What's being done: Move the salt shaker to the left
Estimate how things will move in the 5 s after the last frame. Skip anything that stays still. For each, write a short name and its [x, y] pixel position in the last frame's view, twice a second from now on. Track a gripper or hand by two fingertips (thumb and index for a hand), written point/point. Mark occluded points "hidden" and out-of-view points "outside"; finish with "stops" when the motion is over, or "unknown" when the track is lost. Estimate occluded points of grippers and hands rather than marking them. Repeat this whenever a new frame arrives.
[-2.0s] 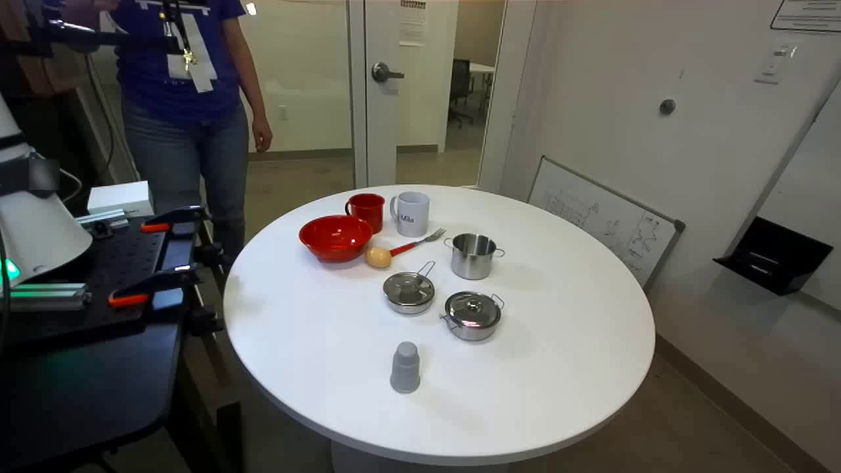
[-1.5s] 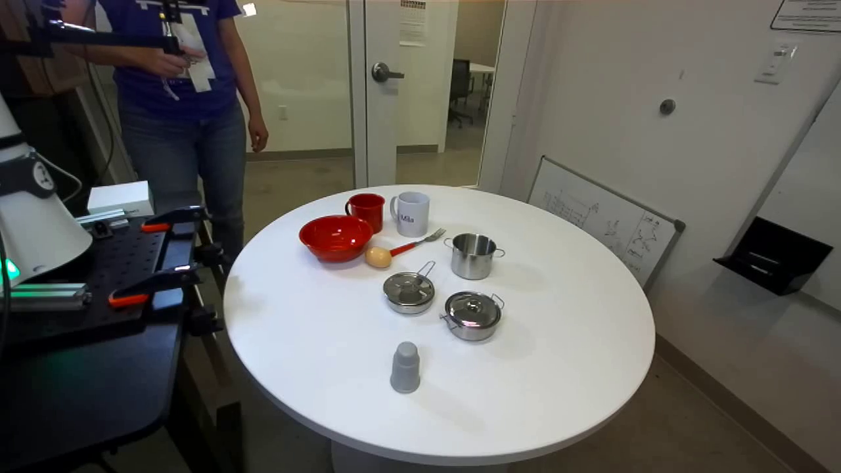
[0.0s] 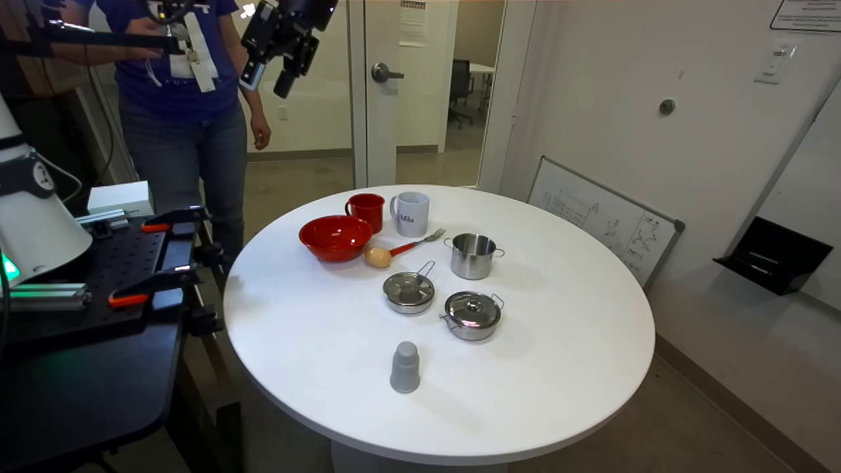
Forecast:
human hand on the left: [159, 20]/[173, 32] outside outside [112, 1]/[124, 10] [113, 3]/[126, 15] [96, 3]/[104, 17] [96, 1]/[105, 12] [96, 0]/[106, 7] [120, 0]/[133, 4] [124, 0]/[137, 5] [129, 1]/[142, 9]
gripper: [249, 88]/[279, 97] [262, 134]/[304, 146] [263, 135]/[307, 147] [284, 202]/[334, 210] [335, 256]/[385, 267] [355, 282]/[406, 304] [356, 293]/[405, 324] [361, 302]/[410, 338] [362, 306]/[411, 341] [373, 327]/[422, 364] [378, 330]/[425, 368]

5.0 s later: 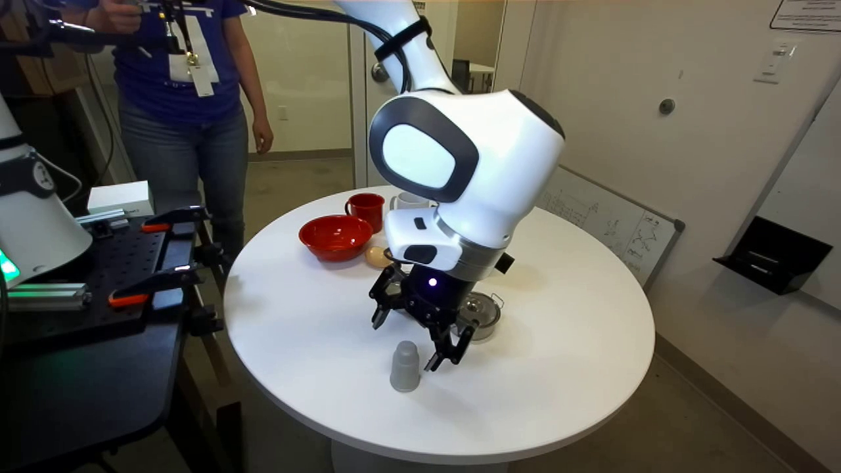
gray salt shaker: [405, 368] [405, 368] [405, 368] [405, 368] [413, 371] [424, 371] [455, 360] [465, 351] [454, 351] [445, 343] [434, 330]
human hand on the left: [129, 1]/[142, 9] [136, 0]/[150, 8] [136, 0]/[151, 8] [134, 0]/[149, 8] [131, 0]/[145, 4] [137, 0]/[152, 6] [146, 0]/[160, 4] [141, 0]/[155, 3] [133, 0]/[146, 4] outside [127, 0]/[141, 3]
gripper: [378, 330]/[425, 368] [378, 339]/[424, 378] [381, 348]/[426, 388] [390, 354]/[424, 386] [400, 361]/[420, 381] [407, 365]/[429, 384] [442, 356]/[469, 367] [455, 345]/[481, 349] [441, 359]/[463, 355] [441, 346]/[459, 336] [430, 336]/[444, 325]

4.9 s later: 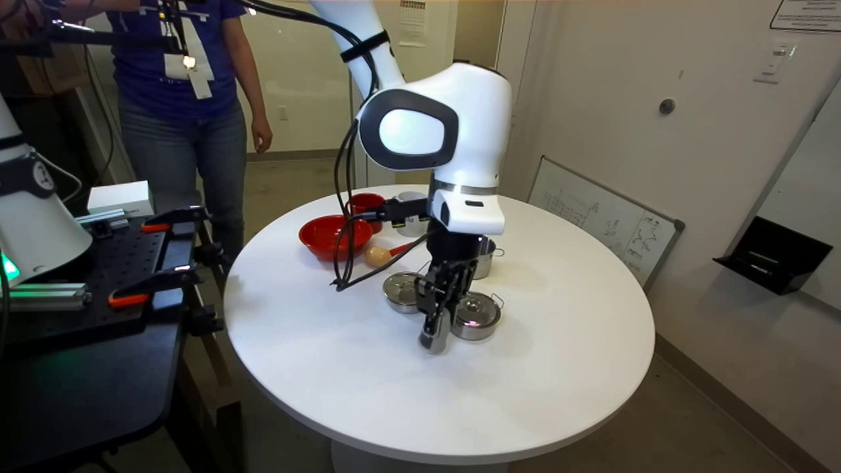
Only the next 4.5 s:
gray salt shaker: [436, 330] [422, 334] [423, 330] [410, 314] [396, 299] [376, 285] [365, 276] [361, 283] stops
human hand on the left: [127, 0]/[141, 3] outside [109, 0]/[121, 4] [98, 1]/[110, 7] [89, 1]/[101, 9] [89, 0]/[101, 7] [95, 0]/[107, 6] [96, 1]/[108, 8] [92, 0]/[103, 7] [89, 0]/[99, 7]
gripper: [433, 335]/[448, 324] [420, 339]/[433, 328] [420, 335]/[433, 325] [416, 317]/[429, 308] [392, 299]/[407, 292] [371, 282]/[388, 278] [359, 279]/[376, 274] [353, 283]/[369, 277] [362, 288]/[377, 281] [347, 292]/[378, 278]

